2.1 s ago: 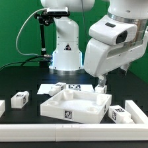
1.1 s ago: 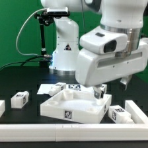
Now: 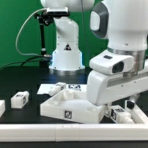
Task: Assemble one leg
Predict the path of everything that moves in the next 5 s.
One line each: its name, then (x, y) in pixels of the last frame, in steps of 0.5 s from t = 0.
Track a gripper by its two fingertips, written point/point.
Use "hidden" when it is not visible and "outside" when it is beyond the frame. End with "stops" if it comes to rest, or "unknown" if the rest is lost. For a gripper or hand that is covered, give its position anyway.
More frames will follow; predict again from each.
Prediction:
white table leg: (121, 115) (121, 115) (121, 114) (121, 113) (120, 104) (116, 76) (113, 76) (104, 73) (111, 78) (121, 91) (122, 93)
gripper: (111, 116)/(129, 109) (110, 117)/(127, 110) (107, 118)/(124, 111) (109, 118)/(122, 113) (114, 106)/(122, 103) (108, 75)/(117, 73) (107, 74)/(116, 73) (98, 71)/(106, 70) (113, 80)/(121, 79) (117, 90)/(125, 89) (113, 90)/(127, 89)

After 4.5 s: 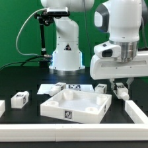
white table leg: (121, 91) (122, 93) (123, 95) stops
white square tabletop: (77, 105) (77, 105) (77, 105) (77, 105) (77, 105) (77, 105) (77, 105) (77, 105) (77, 105) (78, 112) (90, 113)
gripper: (117, 90)/(125, 89) (113, 90)/(127, 89) (102, 80)/(121, 79) (88, 76)/(109, 75) (60, 79)/(81, 78) (55, 81)/(75, 81) (42, 99)/(62, 101) (42, 101)/(62, 103) (50, 101)/(54, 102) (51, 110)/(53, 110) (67, 115)/(69, 115)

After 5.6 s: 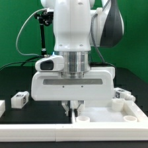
white table leg: (20, 100) (20, 100) (20, 100) (20, 100) (20, 100) (20, 100) (20, 100) (20, 100) (29, 91) (37, 83) (46, 81)
gripper: (71, 117)/(73, 117) (71, 117)/(73, 117) (40, 92)/(64, 92) (26, 91)/(49, 90) (19, 84)/(41, 83) (7, 89)/(28, 90) (7, 96)/(26, 98) (9, 98)/(28, 100) (13, 99)/(24, 100) (32, 79)/(41, 80) (38, 80)/(49, 81)

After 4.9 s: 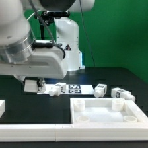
white table leg: (34, 86) (71, 70) (90, 76) (116, 87) (123, 91) (131, 95) (137, 98) (135, 99) (133, 100) (130, 102) (128, 104)
gripper: (29, 84)/(39, 85) (63, 58)/(74, 58) (86, 68)/(98, 68) (107, 78)/(120, 77) (121, 84)/(133, 84) (123, 88)/(135, 88) (131, 90)/(144, 91) (130, 90)/(142, 90) (128, 92)/(140, 92) (125, 95)/(137, 96) (119, 95)/(140, 97)

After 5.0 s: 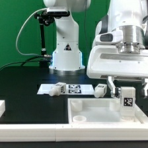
white table leg: (128, 104) (127, 104) (126, 104) (126, 104) (131, 104) (131, 105) stops
gripper: (119, 95)/(140, 97) (105, 88)/(133, 89) (115, 93)/(144, 93) (118, 97)/(146, 98) (126, 97)/(138, 98) (125, 98)/(133, 100) (125, 97)/(130, 101) (119, 97)/(144, 101) (118, 99)/(147, 100) (125, 99)/(137, 101) (126, 99)/(131, 102)

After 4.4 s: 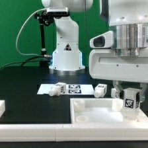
gripper: (125, 99)/(138, 100) (126, 99)/(133, 102) (126, 99)/(130, 102) (125, 93)/outside (115, 97)/(143, 97) (123, 97)/(135, 98) (124, 97)/(134, 99) (130, 97)/(133, 101) (123, 97)/(140, 104) (122, 99)/(147, 103) (119, 100)/(147, 102)

